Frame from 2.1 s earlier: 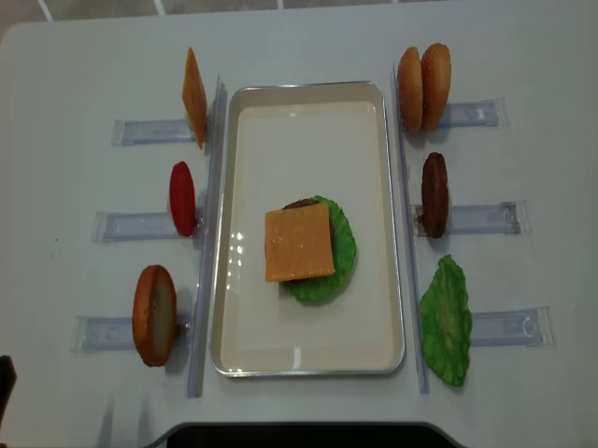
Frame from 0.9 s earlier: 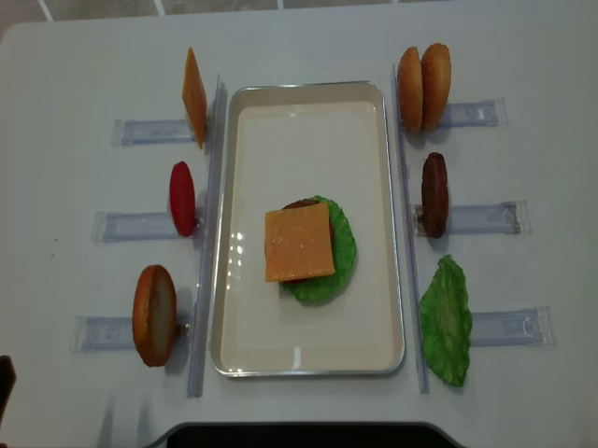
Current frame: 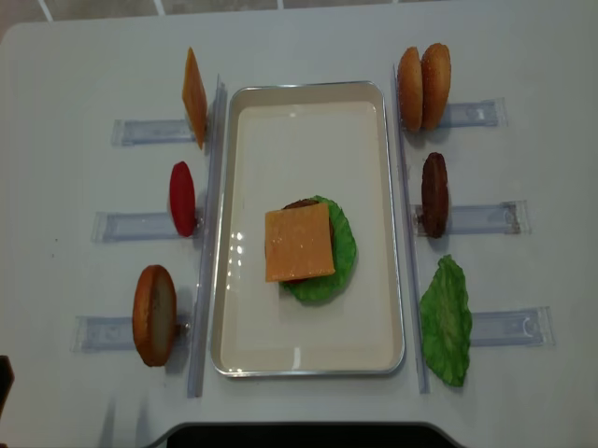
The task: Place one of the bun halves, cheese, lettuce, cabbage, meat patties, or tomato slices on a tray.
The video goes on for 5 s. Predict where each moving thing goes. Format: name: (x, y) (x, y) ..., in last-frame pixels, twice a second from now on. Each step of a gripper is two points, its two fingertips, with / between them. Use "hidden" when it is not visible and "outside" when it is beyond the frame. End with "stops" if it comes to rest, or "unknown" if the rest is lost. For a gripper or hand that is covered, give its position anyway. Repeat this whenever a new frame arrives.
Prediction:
sesame top bun half: (410, 89) (410, 89) (410, 89) (410, 89) (410, 89) (410, 89) (410, 89) (410, 89) (410, 88) (410, 84) (393, 82)
right gripper: outside outside (572, 103)/(596, 99) (552, 61)/(591, 57) (501, 49)/(543, 43) (406, 66)/(444, 56) (392, 83)/(428, 72) (394, 71)/(429, 61) (391, 95)/(426, 83) (397, 87)/(422, 78) (379, 86)/(407, 76)

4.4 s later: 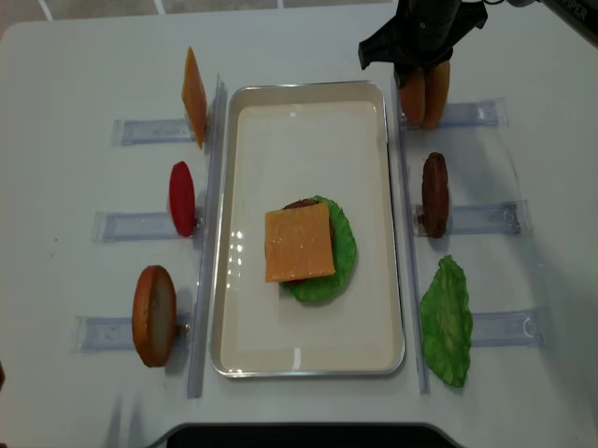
sesame top bun half: (412, 84) (395, 83) (378, 81) (338, 137) (308, 177) (294, 195) (281, 213) (276, 224) (285, 225) (288, 226) (292, 227)
right gripper: (399, 88)/(424, 78) (381, 86)/(409, 77) (363, 84)/(394, 75) (323, 135)/(353, 133) (295, 174)/(324, 177) (283, 195)/(312, 199) (272, 215)/(300, 220) (270, 228)/(298, 233) (280, 227)/(309, 232) (279, 227)/(308, 234) (284, 225)/(312, 231)

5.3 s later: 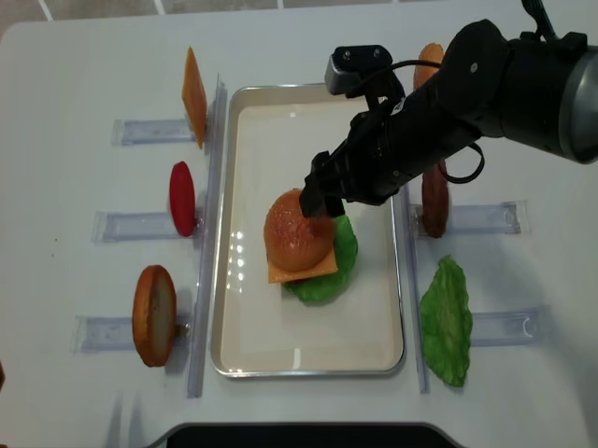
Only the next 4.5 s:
right gripper: (307, 214)/(335, 215) (306, 159)/(343, 160) (383, 86)/(416, 104) (452, 90)/(480, 79) outside outside outside outside outside outside

